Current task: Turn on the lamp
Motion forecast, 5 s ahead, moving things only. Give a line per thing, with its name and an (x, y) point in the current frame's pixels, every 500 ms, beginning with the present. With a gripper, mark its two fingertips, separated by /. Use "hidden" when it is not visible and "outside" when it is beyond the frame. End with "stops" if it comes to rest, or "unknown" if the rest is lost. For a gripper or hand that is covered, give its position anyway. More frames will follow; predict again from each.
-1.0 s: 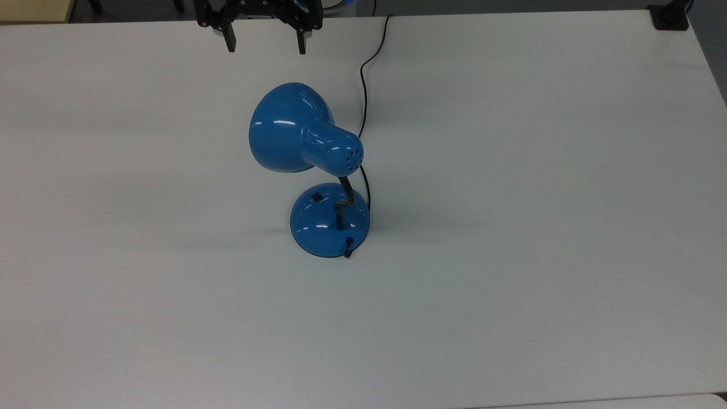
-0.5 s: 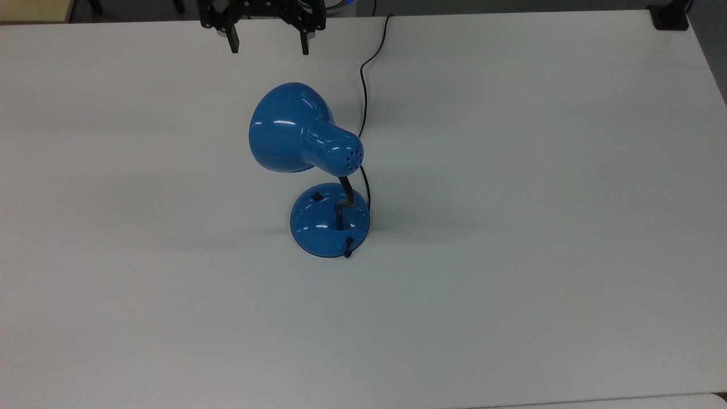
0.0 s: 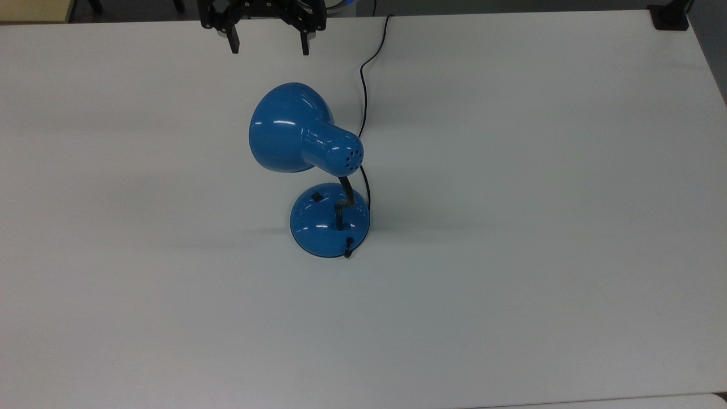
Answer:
gripper: (239, 49)/(301, 50) (238, 50)/(299, 37) (231, 89)/(286, 78) (261, 145)/(285, 145) (308, 177)/(309, 177) (320, 194)/(320, 194) (322, 203)/(322, 203) (322, 203)/(322, 203) (321, 204)/(322, 204) (321, 204)/(322, 204) (317, 196)/(317, 196)

